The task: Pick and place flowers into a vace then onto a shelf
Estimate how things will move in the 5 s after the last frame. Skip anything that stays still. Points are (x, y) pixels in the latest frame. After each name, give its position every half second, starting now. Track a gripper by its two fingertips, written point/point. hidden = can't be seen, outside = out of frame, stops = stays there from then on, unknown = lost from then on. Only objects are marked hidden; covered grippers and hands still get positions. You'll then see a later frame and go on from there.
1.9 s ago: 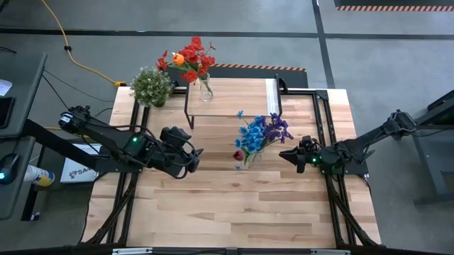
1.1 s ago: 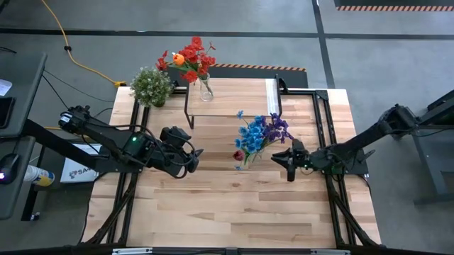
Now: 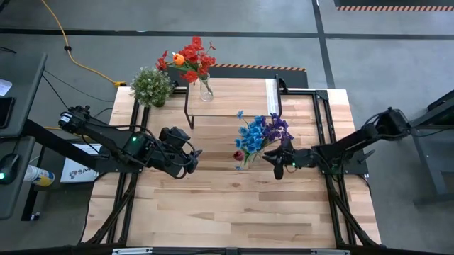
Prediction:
glass vase with blue and purple flowers: (260, 139) (260, 139) (260, 137) (260, 137) (259, 137) (258, 135) (259, 132) (256, 127) (257, 112) (264, 85) (271, 61)
robot's right gripper: (261, 157)/(262, 154) (260, 157)/(263, 149) (257, 153)/(261, 145) (256, 153)/(260, 144) (252, 152)/(256, 143) (247, 149)/(251, 140) (247, 147)/(250, 141) (243, 145)/(246, 139) (243, 135)/(246, 128) (248, 107)/(252, 100) (254, 86)/(259, 79)

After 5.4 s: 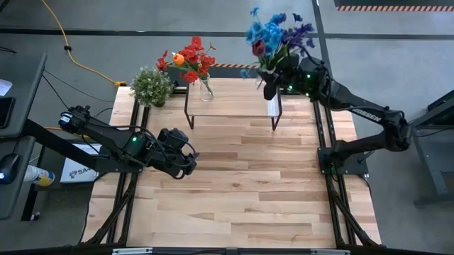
glass vase with blue and purple flowers: (275, 47) (256, 56) (252, 63) (254, 63) (256, 64) (258, 65) (259, 65) stops
robot's right gripper: (258, 72)/(263, 66) (245, 77)/(250, 72) (245, 84)/(249, 78) (248, 84)/(252, 79) (248, 85)/(253, 80) (250, 92)/(257, 85) (250, 93)/(257, 86) (250, 94)/(257, 87) (250, 94)/(257, 87) (253, 91)/(260, 83) (254, 94)/(263, 84)

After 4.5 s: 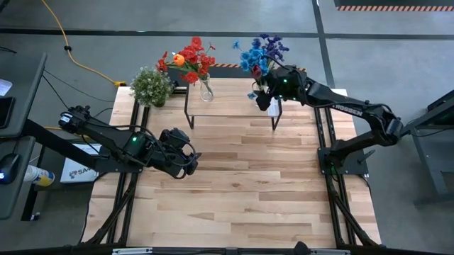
robot's left gripper: (189, 141)/(202, 154) (189, 141)/(202, 154) (189, 141)/(202, 154) (190, 142)/(201, 156) (186, 138)/(197, 153) (174, 129)/(183, 145) (161, 119)/(169, 134) (148, 109)/(155, 124) (146, 114)/(151, 127) (159, 129)/(160, 142) (167, 133)/(168, 147)
robot's right gripper: (253, 91)/(260, 83) (254, 94)/(263, 84) (261, 94)/(270, 83) (276, 93)/(284, 81) (300, 97)/(307, 82) (316, 108)/(322, 94) (333, 111)/(339, 98) (348, 117)/(354, 105) (347, 119)/(353, 108) (341, 126)/(346, 114) (319, 126)/(321, 114)

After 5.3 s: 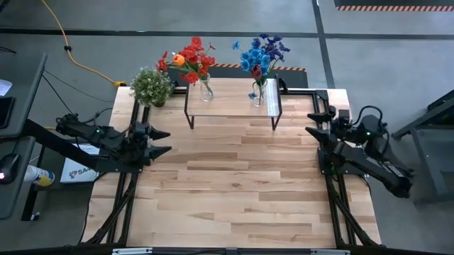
robot's left gripper: (170, 134)/(172, 148) (174, 133)/(177, 146) (176, 132)/(179, 146) (174, 129)/(180, 142) (176, 125)/(182, 137) (177, 125)/(182, 136) (176, 123)/(182, 136) (176, 124)/(183, 137) (178, 129)/(184, 142) stops
robot's right gripper: (307, 127)/(308, 115) (297, 128)/(299, 116) (295, 127)/(296, 115) (294, 123)/(297, 111) (289, 121)/(294, 110) (286, 128)/(288, 116) stops

